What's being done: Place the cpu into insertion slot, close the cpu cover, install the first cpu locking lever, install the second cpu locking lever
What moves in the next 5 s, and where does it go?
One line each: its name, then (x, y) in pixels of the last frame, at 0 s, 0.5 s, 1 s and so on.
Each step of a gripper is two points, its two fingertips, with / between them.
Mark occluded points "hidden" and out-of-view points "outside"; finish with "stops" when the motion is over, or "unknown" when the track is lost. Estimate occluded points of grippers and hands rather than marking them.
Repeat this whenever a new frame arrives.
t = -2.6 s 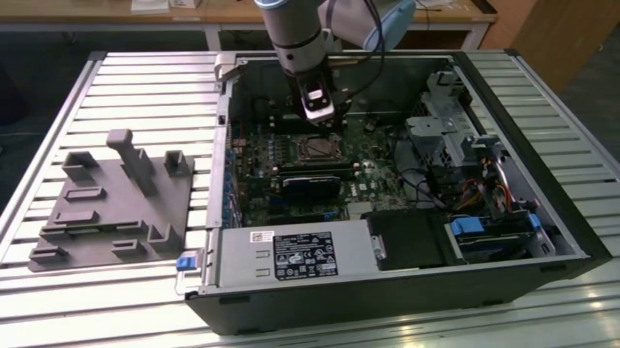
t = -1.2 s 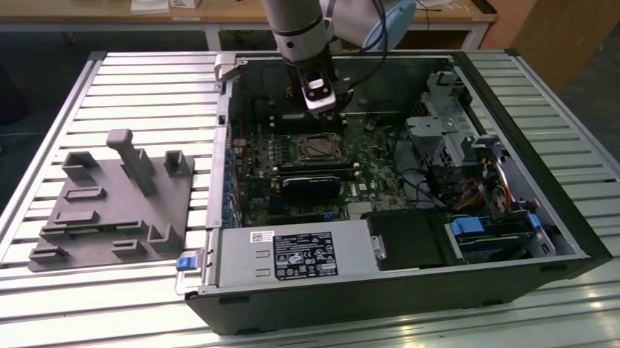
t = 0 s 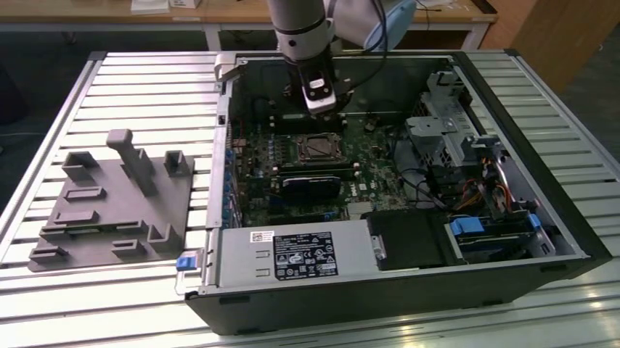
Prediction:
gripper: (324, 131)/(324, 131) (320, 134)/(320, 134) (320, 139)/(319, 139) (320, 143)/(320, 143) (321, 146)/(320, 146) (321, 149)/(321, 149) (321, 149)/(321, 149) (322, 145)/(322, 145) (323, 142)/(322, 142) stops

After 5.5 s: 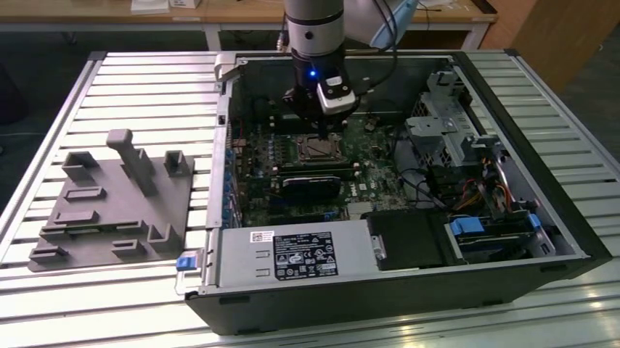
gripper: (325, 142)/(325, 142) (326, 141)/(325, 141) (326, 140)/(325, 140) (326, 140)/(325, 140) (326, 141)/(325, 141) (326, 144)/(325, 144) (326, 149)/(326, 149) (327, 153)/(327, 153) (327, 156)/(326, 156) stops

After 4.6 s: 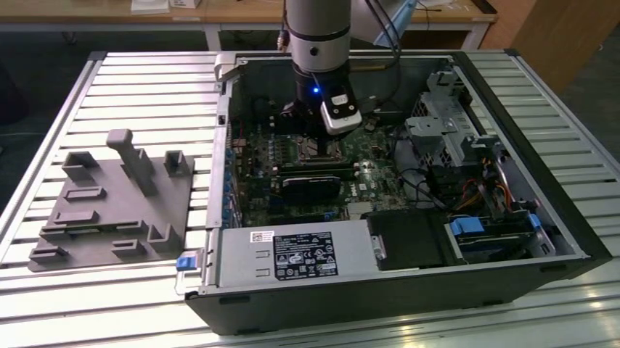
gripper: (324, 158)/(324, 158) (324, 158)/(324, 158) (324, 158)/(324, 158) (323, 158)/(323, 158) (322, 157)/(322, 157) (319, 157)/(319, 157) (318, 158)/(318, 158) (317, 161)/(317, 161) (315, 162)/(315, 162) (313, 163)/(313, 163) (310, 164)/(310, 164)

